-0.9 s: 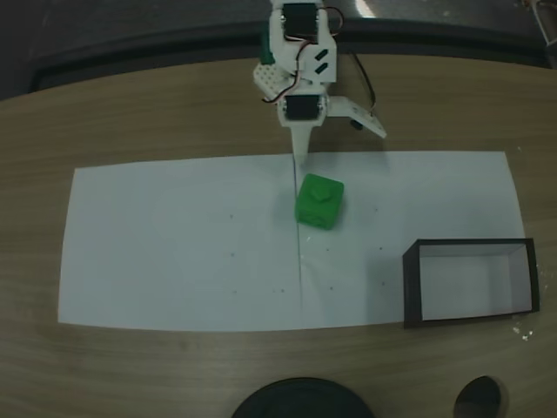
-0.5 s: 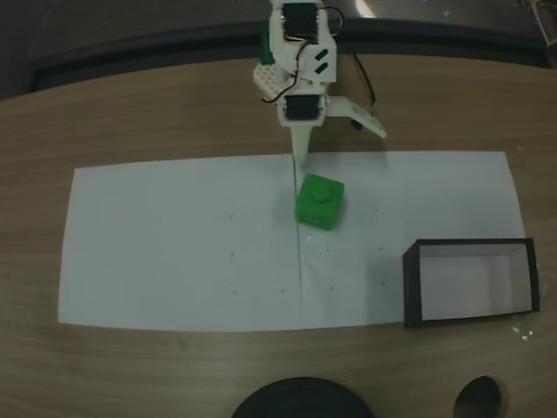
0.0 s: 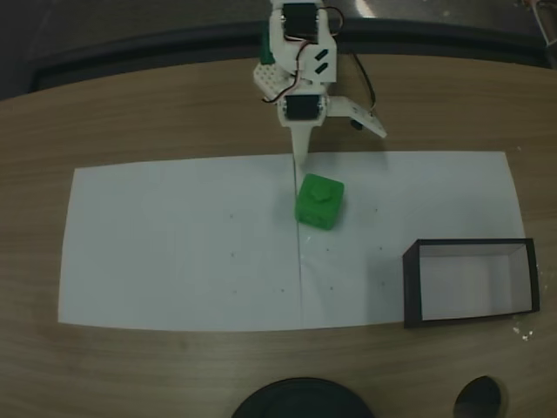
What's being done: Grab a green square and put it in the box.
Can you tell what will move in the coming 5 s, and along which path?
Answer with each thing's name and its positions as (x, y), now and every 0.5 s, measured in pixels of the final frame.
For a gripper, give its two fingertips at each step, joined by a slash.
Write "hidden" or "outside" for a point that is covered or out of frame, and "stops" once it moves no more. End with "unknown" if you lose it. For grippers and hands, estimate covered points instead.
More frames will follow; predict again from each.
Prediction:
green cube block: (319, 201) (319, 201) (319, 201) (319, 201) (319, 201) (319, 201) (319, 201) (317, 197) (357, 200) (425, 208) (492, 215)
white robot gripper: (300, 165)/(300, 160) (292, 179)/(293, 173) (302, 187)/(302, 172) (311, 195)/(311, 170) (325, 210)/(321, 166) (322, 226)/(319, 180) (320, 227)/(317, 182) (319, 219)/(316, 182) (363, 217)/(353, 185) (438, 218)/(415, 190) (513, 220)/(478, 196)

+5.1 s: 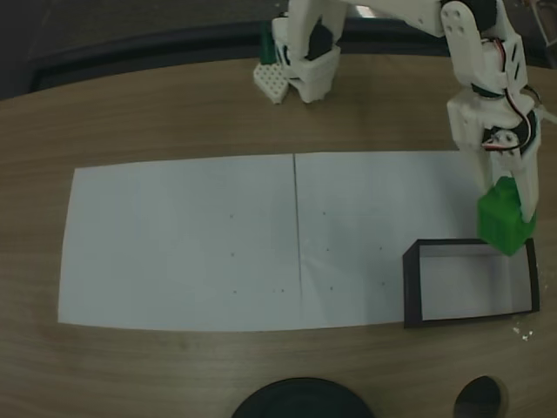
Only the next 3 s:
green cube block: (506, 217) (480, 253) (467, 277) (469, 281) (464, 281) stops
white robot gripper: (527, 220)/(490, 197) (516, 256)/(474, 229) (494, 246)/(461, 224) (434, 153)/(424, 148) (304, 46)/(302, 49) (276, 89)/(278, 90) (278, 154)/(279, 150)

